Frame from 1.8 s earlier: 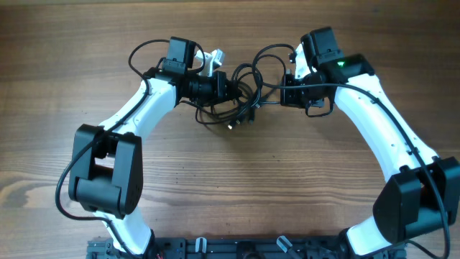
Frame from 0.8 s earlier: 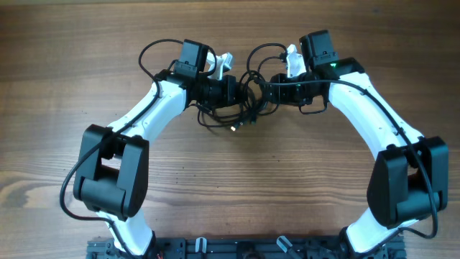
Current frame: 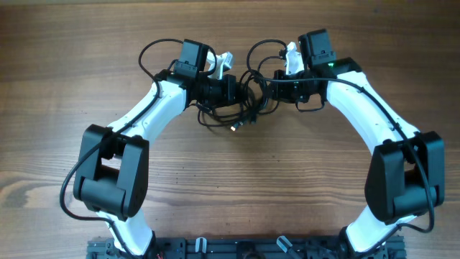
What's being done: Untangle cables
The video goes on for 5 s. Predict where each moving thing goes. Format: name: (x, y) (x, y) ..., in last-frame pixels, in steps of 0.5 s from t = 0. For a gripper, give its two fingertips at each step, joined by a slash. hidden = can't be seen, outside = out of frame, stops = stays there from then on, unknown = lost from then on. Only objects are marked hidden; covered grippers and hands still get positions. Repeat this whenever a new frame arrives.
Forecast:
black cable: (239, 100) (239, 100) (242, 91) (247, 85) (253, 78) (259, 67) (256, 62) (250, 59) (246, 57) (246, 60) (246, 63)
long black cable: (248, 98) (248, 98) (253, 91) (256, 88) (258, 85) (261, 79) (256, 78) (250, 78) (244, 78) stops
short coiled black cable: (227, 112) (227, 112) (230, 105) (233, 101) (237, 97) (242, 93) (242, 95) (240, 98) (239, 101) (238, 103) (237, 105)
robot's left gripper: (247, 97)/(247, 97) (245, 96)/(246, 96) (248, 90)/(249, 90) (246, 80)/(246, 80) (258, 75)/(258, 75) (258, 62)/(258, 62) (259, 31)/(259, 31) (244, 40)/(244, 40) (245, 41)/(245, 41) (245, 46)/(245, 46) (249, 51)/(249, 51)
robot's right gripper: (265, 93)/(268, 93) (261, 95)/(261, 95) (269, 95)/(269, 95) (285, 109)/(294, 110) (275, 87)/(289, 88) (274, 77)/(287, 80) (273, 68)/(284, 72) (277, 75)/(285, 79) (251, 69)/(263, 77) (246, 66)/(258, 73) (244, 67)/(253, 73)

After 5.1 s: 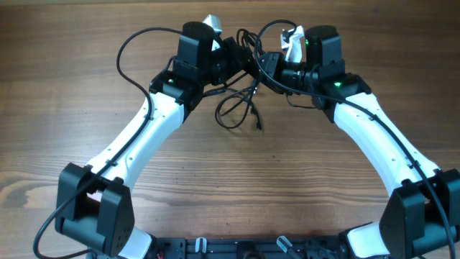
black cable: (246, 63) (246, 66) (248, 69) (252, 76) (262, 99) (249, 106) (252, 106) (252, 106) (253, 106) (250, 99) (241, 71)
long black cable: (244, 81) (256, 87) (277, 91) (280, 95) (275, 114) (266, 119) (272, 121) (272, 121) (273, 120) (275, 115) (263, 106)
short coiled black cable: (237, 105) (249, 115) (274, 126) (282, 124) (284, 131) (266, 132) (257, 131) (257, 131) (257, 130) (254, 127) (240, 123)
robot's left gripper: (249, 52)/(249, 52) (236, 66)/(236, 66) (225, 63)/(225, 63) (212, 75)/(217, 77) (209, 79)/(221, 80) (190, 76)/(210, 71) (234, 87)/(257, 86) (219, 97)/(238, 98) (248, 110)/(264, 118) (247, 74)/(248, 74) (242, 21)/(242, 21)
robot's right gripper: (245, 67)/(254, 73) (254, 83)/(254, 83) (304, 75)/(304, 75) (305, 74)/(305, 74) (279, 87)/(279, 88) (242, 91)/(266, 93) (310, 60)/(334, 72) (308, 66)/(333, 77) (308, 67)/(334, 76) (308, 67)/(333, 75) (299, 58)/(320, 61)

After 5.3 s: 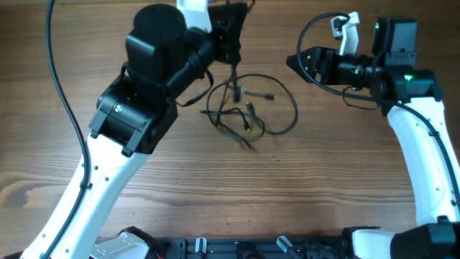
black cable: (236, 54) (227, 52) (208, 61) (184, 58) (169, 57) (164, 53) (141, 47) (177, 61) (218, 72) (236, 82) (243, 85)
long black cable: (255, 101) (253, 92) (252, 92) (242, 97) (236, 99) (239, 96) (262, 102) (270, 113) stops
short coiled black cable: (231, 121) (230, 145) (229, 145) (228, 145) (227, 145) (227, 147) stops
robot's left gripper: (244, 2)/(244, 2) (223, 5)/(223, 5) (211, 37)/(211, 37) (150, 35)/(150, 35) (152, 39)/(152, 39) (153, 44)/(153, 44) (108, 28)/(108, 28) (172, 37)/(172, 37) (223, 55)/(224, 55) (234, 63)/(234, 63) (241, 69)/(242, 70)
robot's right gripper: (288, 61)/(307, 63) (285, 57)/(302, 60) (278, 58)/(295, 60) (257, 52)/(273, 53) (219, 73)/(230, 63) (215, 68)/(216, 68) (293, 76)/(294, 76) (261, 83)/(282, 86) (256, 50)/(275, 44) (251, 60)/(263, 42) (240, 50)/(242, 44)

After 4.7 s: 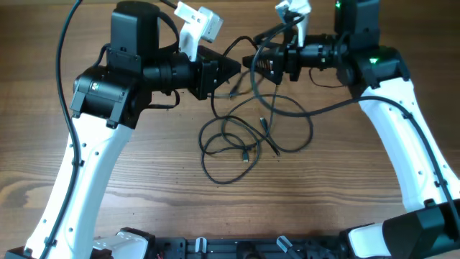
black cable: (241, 86) (244, 85) (302, 42) (410, 58) (442, 81) (446, 89) (451, 126) (447, 158) stops
robot's left gripper: (239, 66)/(239, 67) (231, 62)/(247, 74) (217, 55)/(247, 71) (212, 55)/(244, 71) (212, 55)/(244, 70) (212, 55)/(244, 71) (212, 55)/(244, 71) (212, 55)/(244, 70) (220, 60)/(250, 69) (236, 86)/(260, 98) (242, 86)/(259, 99)
robot's right gripper: (245, 61)/(255, 41) (245, 40)/(245, 40) outside outside outside outside outside outside (402, 45)/(410, 54) (349, 46)/(358, 53) (352, 50)/(363, 57)

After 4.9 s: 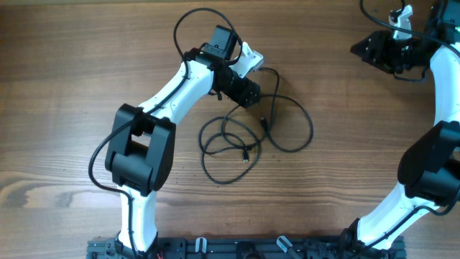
long black cable: (268, 115) (268, 115) (265, 78) (256, 54) (252, 51) (254, 52) (263, 54) (282, 52) (296, 64) (320, 62) (351, 51)
short coiled black cable: (229, 150) (229, 150) (230, 144) (241, 125) (250, 115) (256, 111) (259, 112) (264, 116) (266, 118) stops
robot's left gripper: (242, 86)/(259, 99) (252, 99)/(261, 107) (262, 68)/(262, 68) (247, 14)/(247, 14) (235, 0)/outside (203, 43)/(223, 12) (204, 64)/(235, 58) (207, 66)/(238, 63) stops
robot's right gripper: (352, 50)/(362, 57) (352, 50)/(364, 57) (352, 53)/(363, 60) (331, 42)/(338, 45) (242, 61)/(251, 47) (252, 58)/(252, 58) (265, 40)/(266, 40) outside (313, 4)/(313, 5) (355, 16)/(356, 16) outside

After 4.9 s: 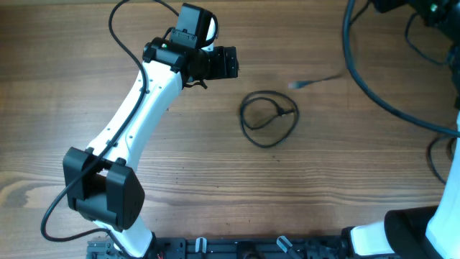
long black cable: (345, 50) (374, 55) (399, 59) (418, 63) (437, 68) (432, 70) stops
robot's left gripper: (207, 69)/(237, 66) (207, 69)/(238, 66) (207, 66)/(239, 63) (208, 63)/(240, 60) (207, 63)/(241, 60) (208, 60)/(241, 57) (153, 62)/(187, 49) (119, 78)/(151, 58) (108, 80)/(139, 58) stops
robot's right gripper: outside outside outside outside outside (444, 1)/outside (333, 28)/(359, 36) (277, 59)/(307, 60) (231, 79)/(255, 89) (238, 92)/(253, 100) (242, 96)/(248, 99)

